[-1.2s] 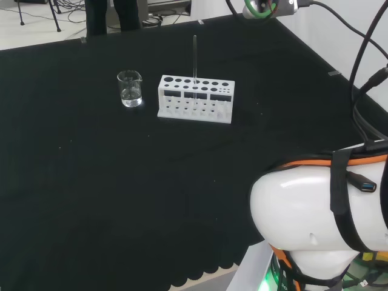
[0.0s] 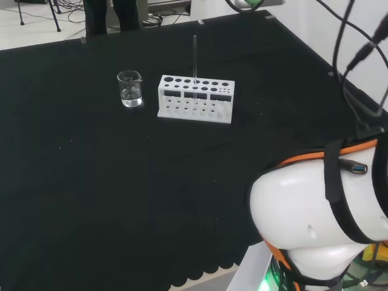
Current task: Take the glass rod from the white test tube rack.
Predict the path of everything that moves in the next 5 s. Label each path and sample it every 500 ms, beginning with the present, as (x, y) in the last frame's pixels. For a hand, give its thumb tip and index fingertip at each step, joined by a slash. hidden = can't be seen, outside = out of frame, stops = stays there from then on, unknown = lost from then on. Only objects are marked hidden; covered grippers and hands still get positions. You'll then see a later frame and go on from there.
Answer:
white robot hand: outside outside outside outside outside outside outside (183, 8)/(187, 0) (182, 24)/(186, 10) (182, 37)/(186, 21) (184, 42)/(188, 26)

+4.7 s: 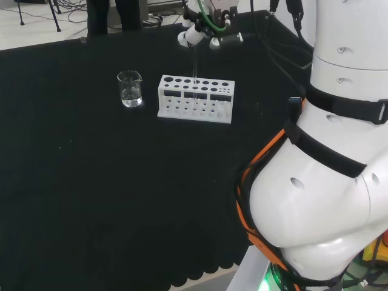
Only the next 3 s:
clear glass rod: (195, 73) (195, 73) (195, 73) (195, 73) (195, 70) (192, 54) (192, 39)
white robot hand: (182, 39)/(186, 24) (185, 43)/(189, 28) (187, 44)/(191, 30) (190, 50)/(192, 38) (190, 50)/(190, 40) (187, 38)/(187, 27) (188, 23)/(189, 12)

